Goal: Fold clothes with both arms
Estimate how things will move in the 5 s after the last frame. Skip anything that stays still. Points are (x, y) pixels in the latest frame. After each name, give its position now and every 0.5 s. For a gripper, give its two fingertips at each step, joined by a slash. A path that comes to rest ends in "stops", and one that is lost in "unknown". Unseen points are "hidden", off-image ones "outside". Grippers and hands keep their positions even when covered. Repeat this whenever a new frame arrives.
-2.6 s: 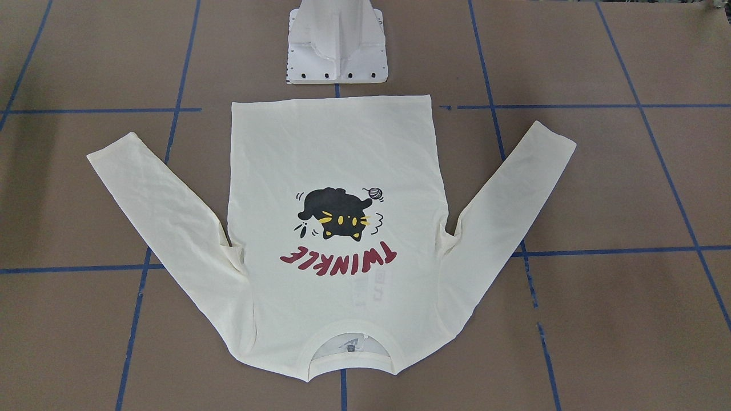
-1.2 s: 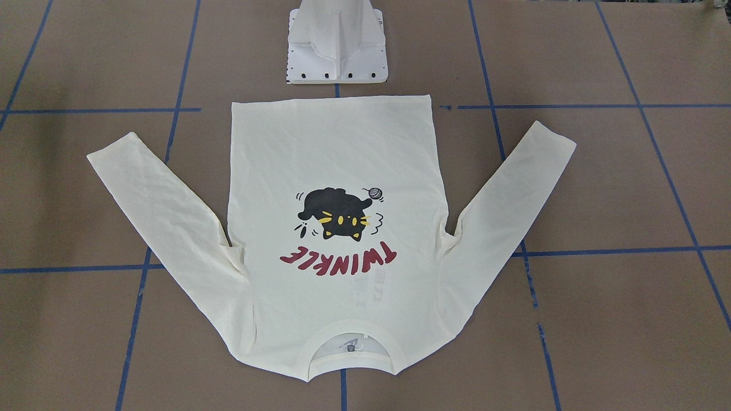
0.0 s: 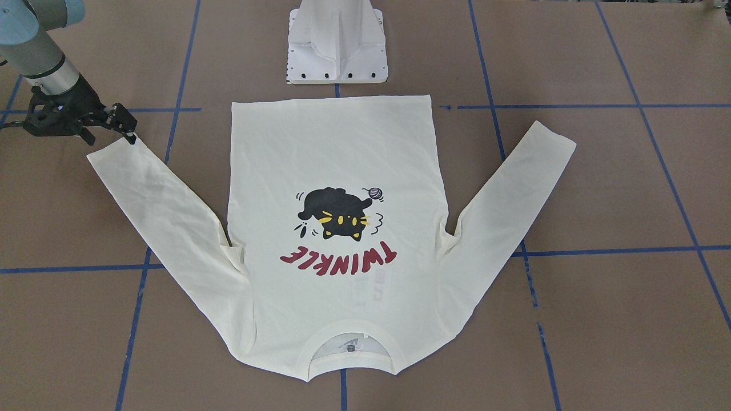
robot's right gripper: (134, 143)/(96, 144) (135, 146)/(98, 145) (130, 151)/(93, 149) (131, 149)/(96, 147) (125, 149)/(108, 148) (120, 149)/(116, 149) (127, 149)/(108, 148) (132, 147)/(95, 145) (131, 148)/(94, 145) (129, 149)/(93, 146) (125, 150)/(104, 149)

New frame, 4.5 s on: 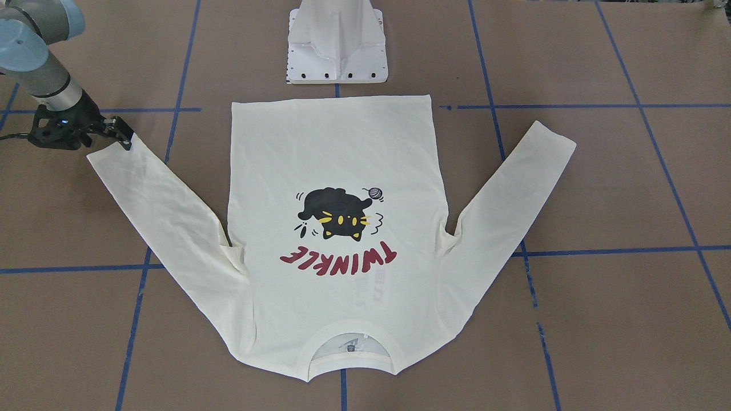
white long-sleeved cat shirt: (338, 236) (338, 236) (338, 236) (339, 237) (344, 239) (351, 240) (360, 241) (363, 239) stops
robot's right gripper: (130, 149)/(93, 146) (125, 150)/(104, 149) (121, 150)/(116, 149) (132, 148)/(131, 148) (182, 171)/(181, 171) (236, 229)/(234, 229) (289, 282)/(288, 282) (380, 281)/(379, 282) (419, 255)/(418, 255) (439, 248)/(437, 248) (461, 242)/(448, 247)

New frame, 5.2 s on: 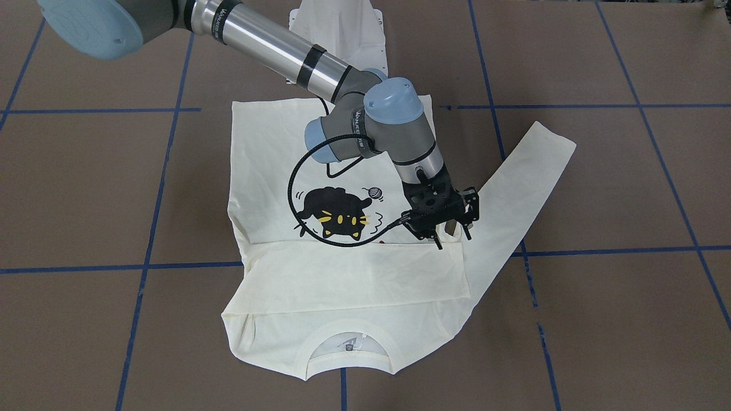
robot's left gripper: outside outside/(730, 175) (696, 169)/(662, 168) (599, 147)/(572, 154) (562, 132)/(537, 144) (565, 133)/(539, 146) (569, 135)/(543, 148) (567, 133)/(542, 146) (562, 135)/(543, 144) (552, 138)/(547, 141) (537, 130)/(536, 130)
robot's right gripper: (469, 238)/(442, 247) (465, 233)/(420, 242) (367, 239)/(320, 241) (241, 212)/(193, 218) (198, 193)/(150, 200) stops

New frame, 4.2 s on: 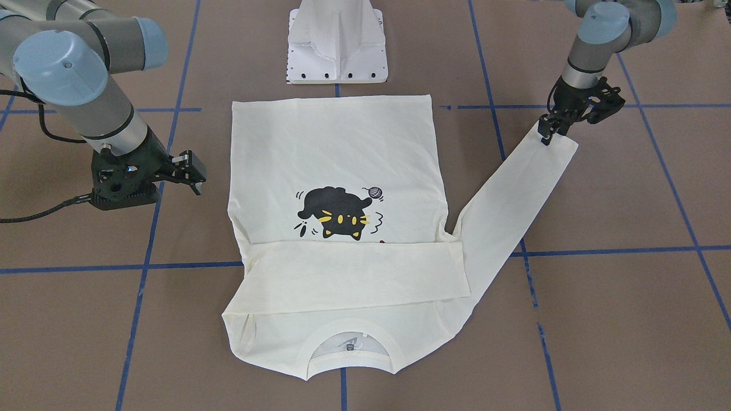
white long-sleeved cat shirt: (367, 237) (365, 237) (364, 237) (361, 237) (353, 237) (349, 236) stops
robot's left gripper: (559, 136)/(544, 144) (546, 136)/(545, 137) (531, 139)/(531, 139) (525, 208)/(523, 209) (460, 252)/(459, 252) (365, 251)/(364, 251) (314, 270)/(313, 270) (291, 268)/(290, 269) (269, 258)/(254, 260) (309, 256)/(265, 260) (387, 219)/(344, 220)
robot's right gripper: (198, 192)/(151, 199) (198, 193)/(150, 200) (197, 193)/(149, 201) (181, 189)/(133, 195) (153, 185)/(105, 188) (148, 187)/(100, 189) (147, 189)/(99, 191) (147, 190)/(99, 192) (148, 191)/(99, 193) (154, 191)/(106, 194) (205, 180)/(163, 181)

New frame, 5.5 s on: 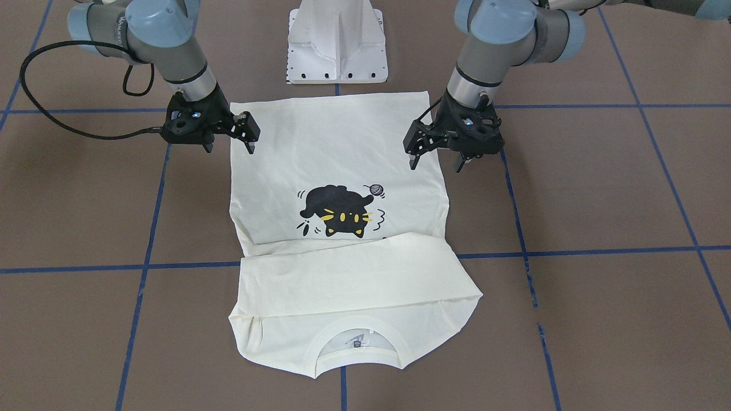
robot's left gripper: (452, 172)/(412, 170) (475, 151)/(435, 147) (470, 147)/(430, 143) (468, 146)/(428, 142) (467, 145)/(427, 140) (468, 146)/(427, 141) (457, 136)/(419, 135) (431, 103)/(401, 110) (437, 92)/(409, 101) (434, 88)/(408, 97) (431, 88)/(409, 96)
robot's right gripper: (250, 153)/(212, 152) (272, 124)/(237, 122) (258, 118)/(224, 115) (253, 119)/(220, 115) (247, 119)/(231, 117) (240, 116)/(240, 116) (246, 109)/(245, 109) (250, 103)/(249, 103) stops

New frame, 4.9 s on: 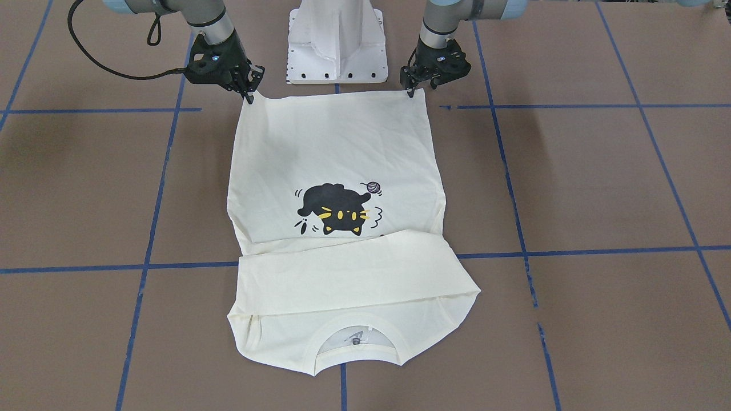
white long-sleeved cat shirt: (344, 232) (344, 231) (345, 231) (345, 231) (345, 231) (345, 231) (345, 230) (345, 230) (340, 209) (332, 178) (330, 170)
robot's left gripper: (432, 88)/(409, 96) (425, 90)/(411, 95) (423, 92)/(413, 95) (424, 93)/(414, 96) (428, 93)/(414, 98) (425, 93)/(415, 97) (420, 95)/(419, 95) (418, 90)/(417, 90) (423, 75)/(422, 75) (429, 50)/(428, 50) (424, 26)/(423, 26)
robot's right gripper: (251, 103)/(251, 103) (251, 103)/(250, 103) (250, 104)/(249, 104) (249, 104)/(249, 104) (249, 105)/(248, 105) (249, 105)/(248, 105) (248, 105)/(248, 105) (248, 102)/(247, 102) (238, 86)/(237, 86) (241, 50)/(240, 50) (243, 36)/(242, 36)

